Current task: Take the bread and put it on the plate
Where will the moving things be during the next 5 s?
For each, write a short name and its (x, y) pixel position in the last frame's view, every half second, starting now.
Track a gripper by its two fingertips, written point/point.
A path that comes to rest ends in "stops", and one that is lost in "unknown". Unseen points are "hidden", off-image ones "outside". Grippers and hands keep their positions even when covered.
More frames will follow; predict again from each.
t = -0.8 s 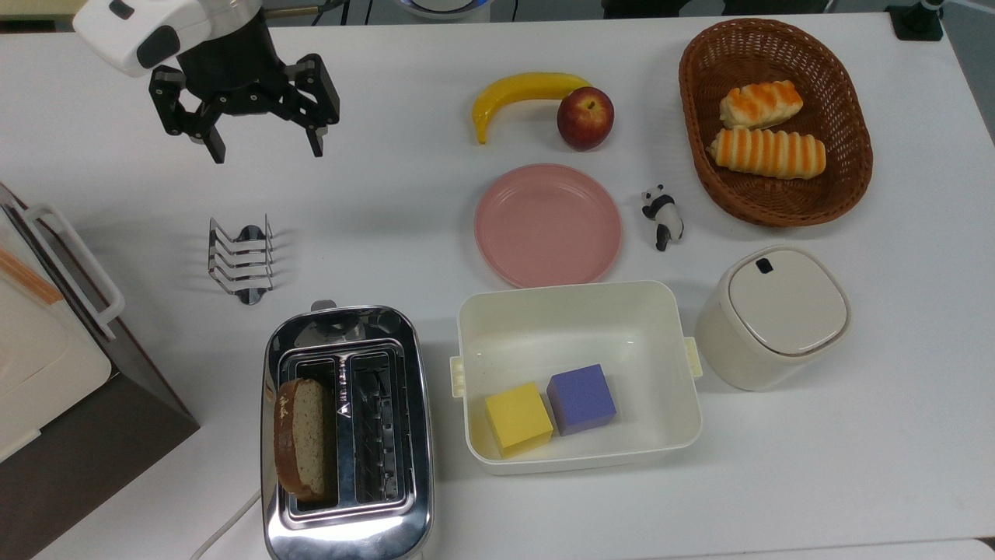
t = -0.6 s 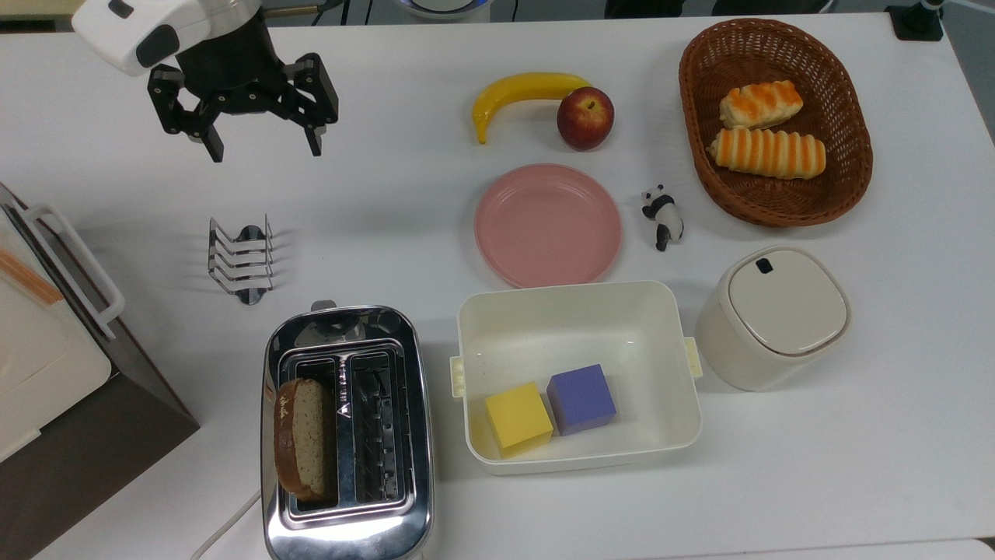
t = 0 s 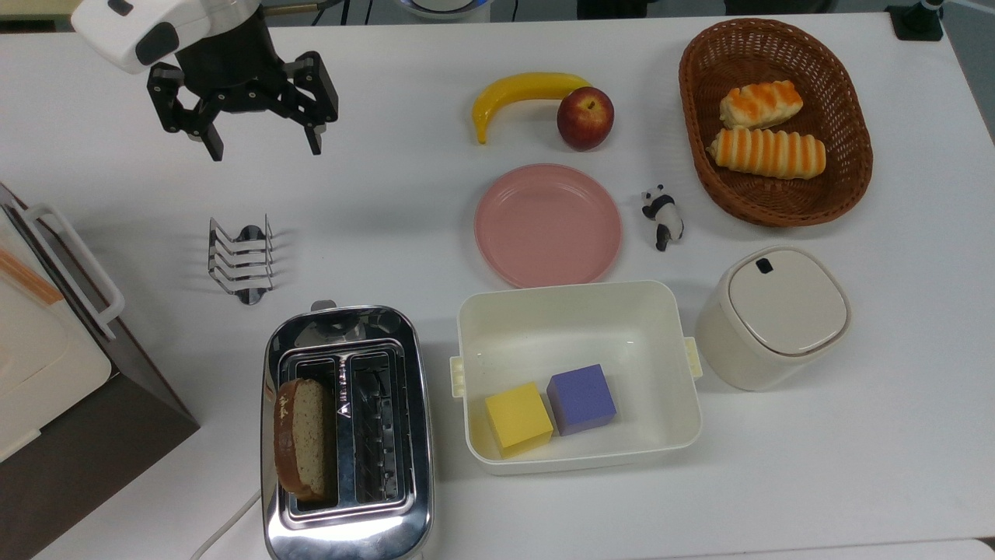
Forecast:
slice of brown bread: (308, 437) (308, 437) (308, 437) (308, 437) (308, 437) (308, 437) (308, 437) (311, 437) (308, 437) (303, 436) (284, 427)
gripper: (223, 154)/(313, 149) (224, 154)/(313, 149) (229, 156)/(319, 149) (220, 178)/(313, 173) (230, 230)/(321, 234) (238, 308)/(328, 318) (249, 378)/(339, 389) (287, 405)/(324, 410) (282, 403)/(311, 408) (287, 402)/(297, 404) (278, 392)/(286, 393)

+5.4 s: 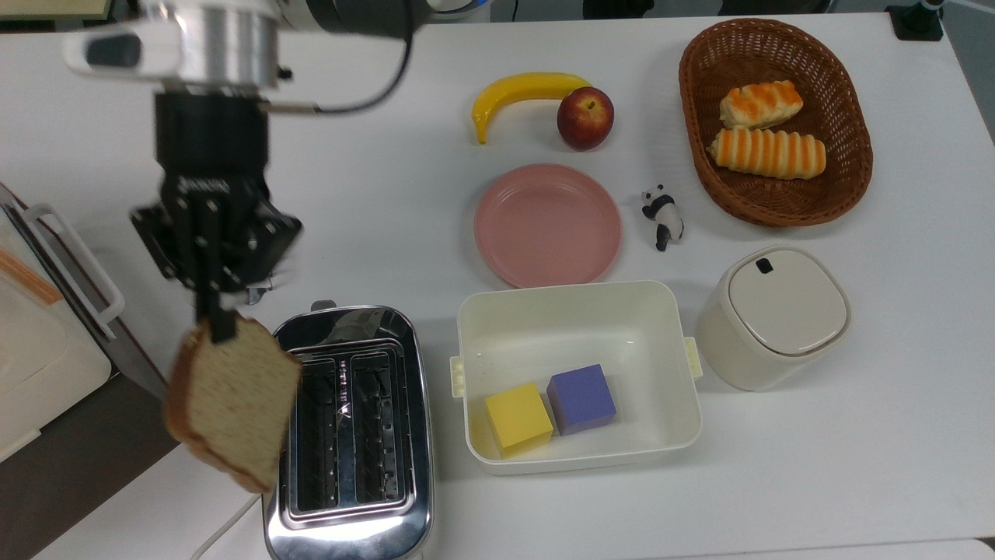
slice of brown bread: (233, 401) (284, 306) (372, 207) (455, 200) (477, 211) (499, 217) (530, 219) (552, 216) (572, 214) (571, 224) (547, 227)
gripper: (214, 340)/(223, 341) (230, 237)/(240, 238) (342, 174)/(350, 173) (437, 174)/(445, 173) (463, 194)/(471, 193) (488, 200)/(495, 199) (519, 203)/(526, 202) (546, 199)/(553, 197) (571, 194)/(578, 192) (552, 206)/(585, 198) (479, 218)/(553, 202)

